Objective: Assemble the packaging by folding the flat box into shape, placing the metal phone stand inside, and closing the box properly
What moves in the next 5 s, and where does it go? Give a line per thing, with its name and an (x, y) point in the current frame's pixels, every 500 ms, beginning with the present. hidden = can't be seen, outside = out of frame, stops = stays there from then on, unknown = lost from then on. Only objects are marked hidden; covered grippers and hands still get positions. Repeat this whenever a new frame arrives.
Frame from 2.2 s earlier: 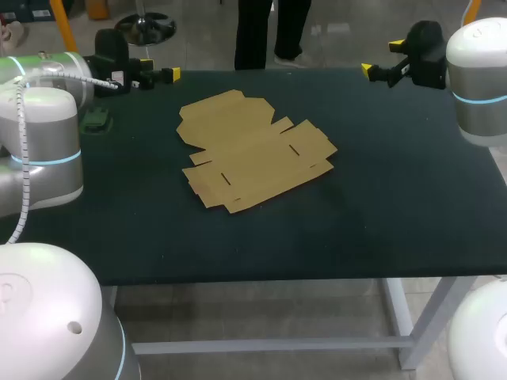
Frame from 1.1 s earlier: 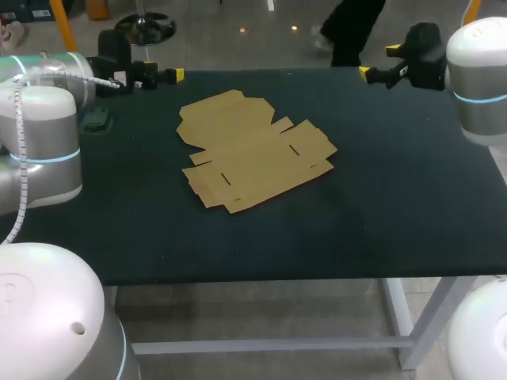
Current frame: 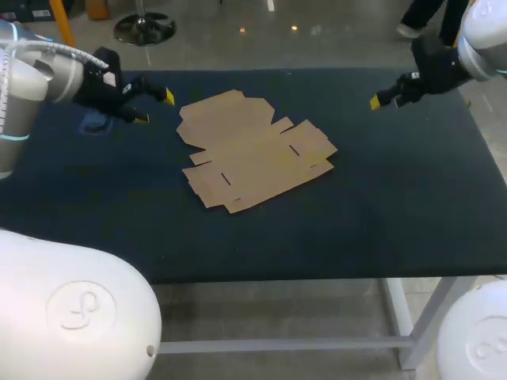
flat brown cardboard box: (253, 154) (253, 154) (253, 154) (253, 154) (253, 154) (252, 154) (251, 155) (250, 156) (250, 160) (248, 168) (248, 169)
robot's left gripper: (154, 107) (153, 108) (154, 115) (157, 124) (156, 129) (154, 132) (151, 134) (148, 138) (147, 141) (148, 143) (150, 144)
robot's right gripper: (389, 102) (390, 102) (381, 110) (356, 118) (338, 127) (330, 134) (323, 139) (320, 144) (322, 151) (323, 166) (330, 168)

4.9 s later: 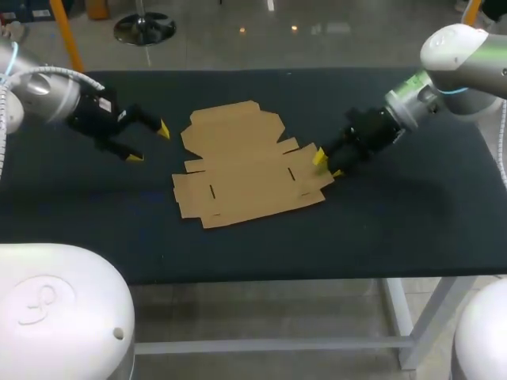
flat brown cardboard box: (248, 169) (248, 169) (248, 169) (248, 171) (247, 176) (245, 184) (247, 187) (247, 179) (247, 179) (246, 187) (248, 188)
robot's left gripper: (150, 144) (153, 144) (155, 144) (156, 143) (155, 145) (151, 150) (149, 154) (147, 157) (147, 158) (150, 160) (151, 161)
robot's right gripper: (327, 168) (334, 157) (324, 154) (315, 156) (315, 158) (315, 168) (319, 175) (321, 178) (318, 184) (320, 188) (322, 191)

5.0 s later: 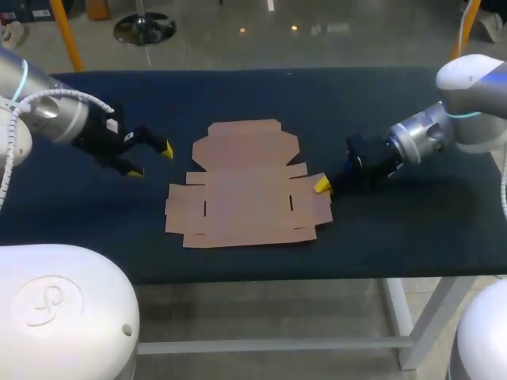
robot's left gripper: (151, 161) (152, 160) (151, 155) (146, 154) (145, 153) (146, 152) (148, 152) (155, 163) (160, 166) (162, 171) (165, 174)
robot's right gripper: (322, 191) (329, 188) (347, 165) (366, 138) (362, 139) (362, 139) (355, 141) (342, 150) (338, 156) (333, 159) (324, 167)

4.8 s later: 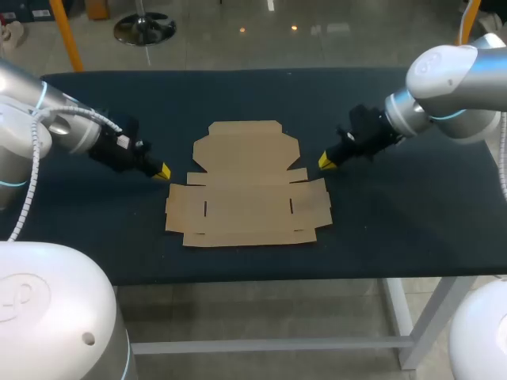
robot's left gripper: (163, 173) (166, 175) (174, 177) (178, 177) (179, 178) (180, 179) (182, 179) (186, 178) (192, 174) (194, 176) (200, 174)
robot's right gripper: (326, 164) (319, 169) (316, 169) (314, 171) (311, 173) (307, 173) (304, 174) (303, 174) (301, 171) (297, 170) (295, 168)

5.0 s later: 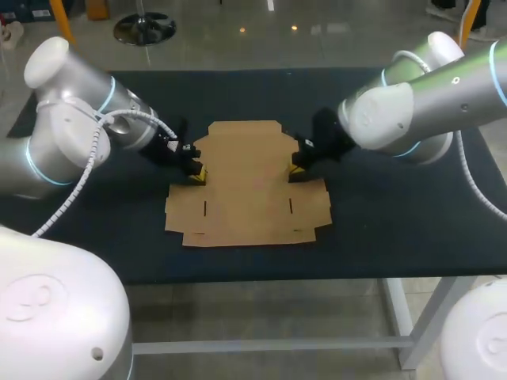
robot's left gripper: (200, 174) (205, 171) (208, 170) (210, 171) (210, 174) (211, 174) (198, 163) (169, 158) (151, 176) (150, 208) (148, 228)
robot's right gripper: (295, 168) (291, 167) (287, 168) (283, 170) (283, 171) (282, 172) (296, 163) (321, 157) (337, 172) (350, 195) (349, 216)

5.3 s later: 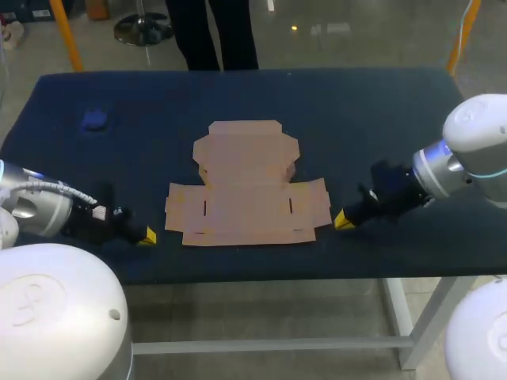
robot's left gripper: (148, 238) (152, 248) (158, 249) (158, 248) (162, 249) (163, 250) (165, 250) (168, 250) (169, 250) (176, 245) (177, 243)
robot's right gripper: (343, 224) (340, 235) (339, 239) (339, 239) (329, 238) (324, 238) (321, 236) (320, 235) stops

